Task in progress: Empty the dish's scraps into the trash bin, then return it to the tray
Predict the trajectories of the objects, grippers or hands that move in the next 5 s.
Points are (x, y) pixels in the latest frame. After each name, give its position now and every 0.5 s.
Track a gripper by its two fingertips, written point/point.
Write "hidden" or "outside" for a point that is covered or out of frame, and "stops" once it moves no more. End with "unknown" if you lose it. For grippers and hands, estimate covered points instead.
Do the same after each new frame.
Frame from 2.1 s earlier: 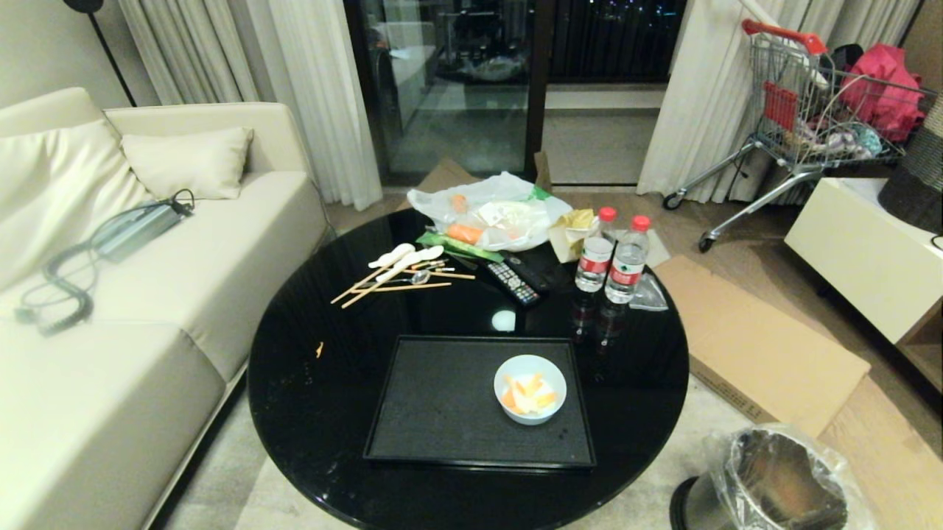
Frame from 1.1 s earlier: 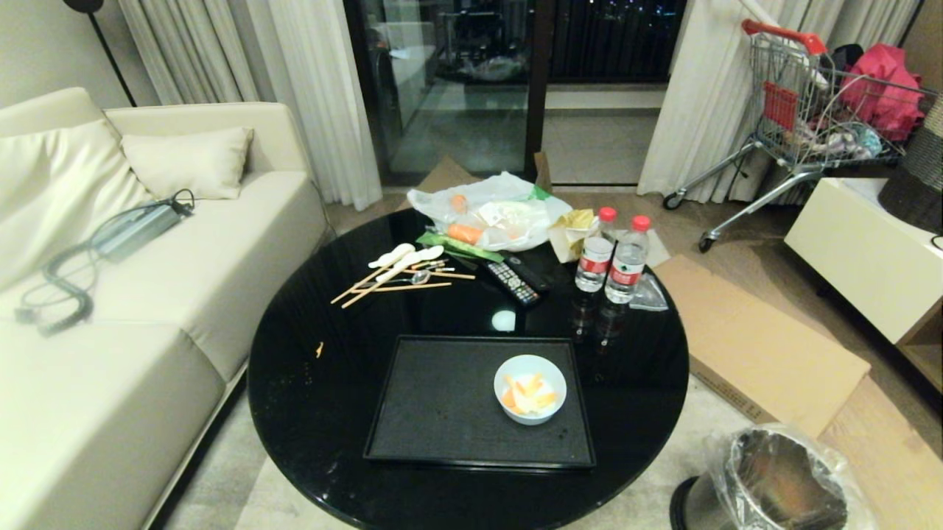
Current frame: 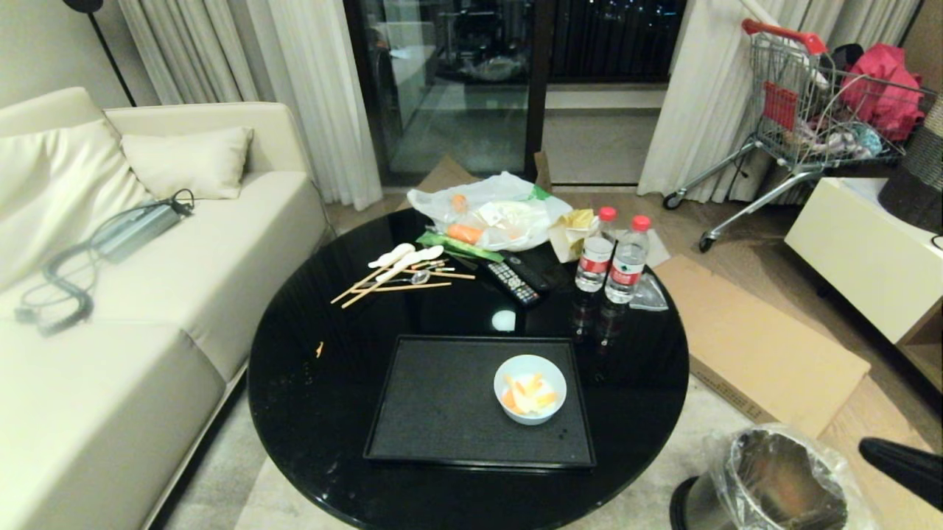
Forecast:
robot's right gripper: (851, 443)/(852, 442) (733, 358)/(735, 357) (648, 348)/(649, 348) (609, 365)/(611, 365) (566, 369)/(596, 372) (554, 380)/(604, 386) (538, 382)/(594, 389) (532, 378)/(589, 384) (529, 385)/(585, 390) (543, 390)/(558, 391) (551, 391)/(553, 391)

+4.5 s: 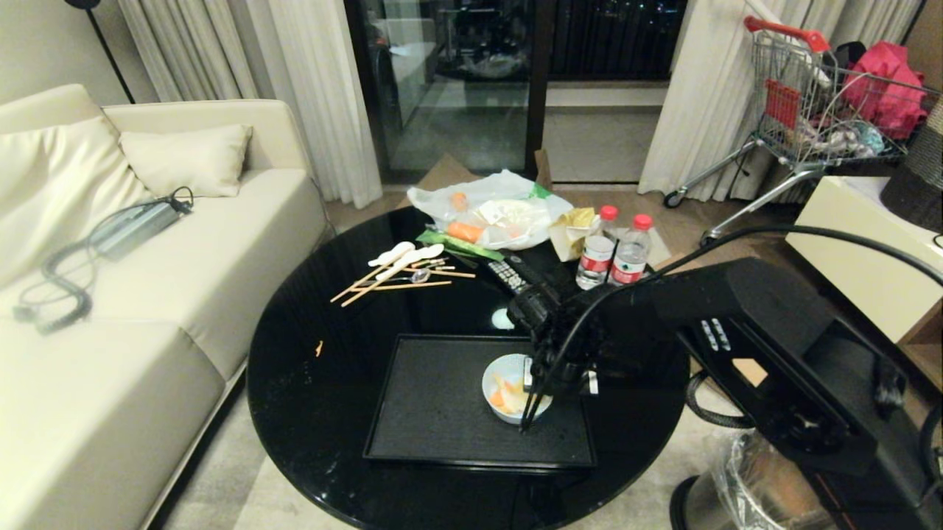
light blue bowl with food scraps: (517, 389) (526, 387) (534, 384) (549, 380) (595, 365) (663, 369) (741, 425) (798, 475) (828, 508) (848, 529) (838, 529)
robot's right gripper: (546, 391)/(554, 391) (551, 391)/(553, 391) (561, 385)/(563, 386) (585, 382)/(587, 383) (630, 367)/(632, 368) (703, 376)/(705, 378) (786, 446)/(789, 447) (852, 505)/(855, 507) outside outside outside

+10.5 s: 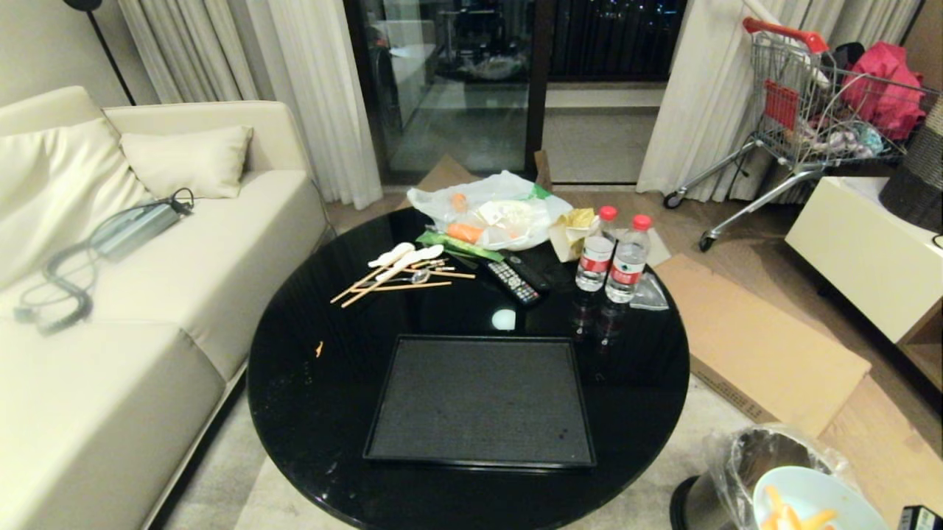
light blue bowl with food scraps: (822, 527) (824, 527) (824, 528) (819, 524) (816, 523) (815, 522) (816, 518) (805, 508) (792, 497) (786, 495) (779, 490)
robot's right gripper: outside outside outside outside outside outside outside outside outside (839, 525)/(842, 527) (835, 524)/(838, 526)

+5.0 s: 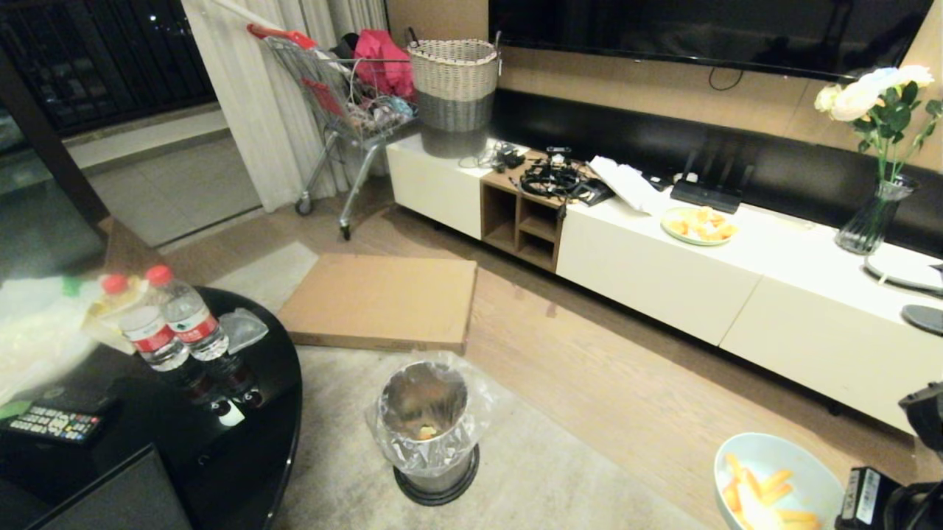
light blue bowl with food scraps: (779, 490) (778, 492) (778, 493) (767, 484) (763, 481) (759, 482) (760, 485) (762, 484) stops
robot's right gripper: (835, 524)/(838, 526) (835, 525)/(838, 526) (834, 526)/(837, 528) (822, 514)/(825, 516) (816, 508)/(819, 510) (813, 510)/(816, 512) (815, 514)/(818, 516) (817, 515)/(820, 516) stops

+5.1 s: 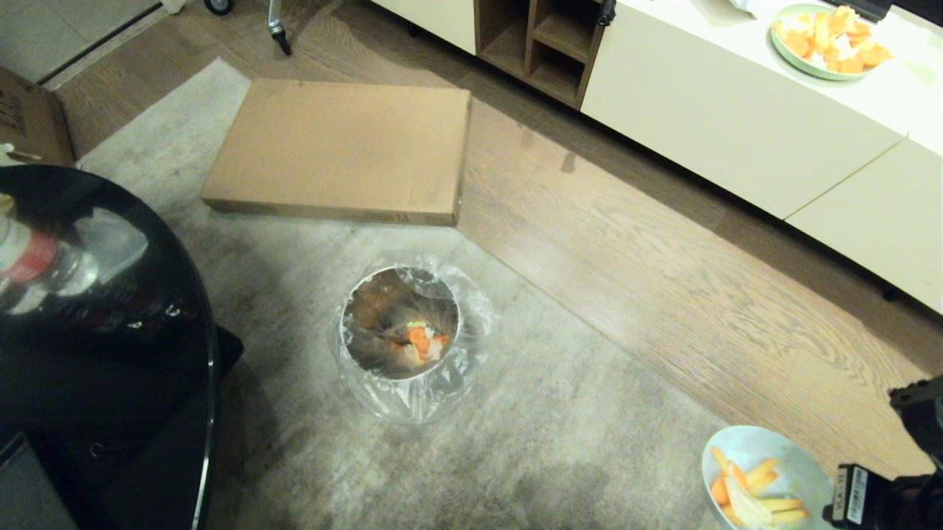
light blue bowl with food scraps: (768, 483) (763, 486) (764, 486) (754, 460) (722, 403) (690, 352) (667, 326) (647, 319) (626, 317) (611, 307) (603, 278)
robot's right gripper: (823, 516)/(826, 517) (819, 517)/(823, 519) (821, 518)/(824, 519) (806, 481)/(809, 482) (771, 416)/(774, 417) (731, 354)/(733, 355) (716, 329)/(718, 329) (693, 309)/(695, 309) (666, 292)/(668, 291) (646, 286)/(648, 284) (636, 241)/(638, 240)

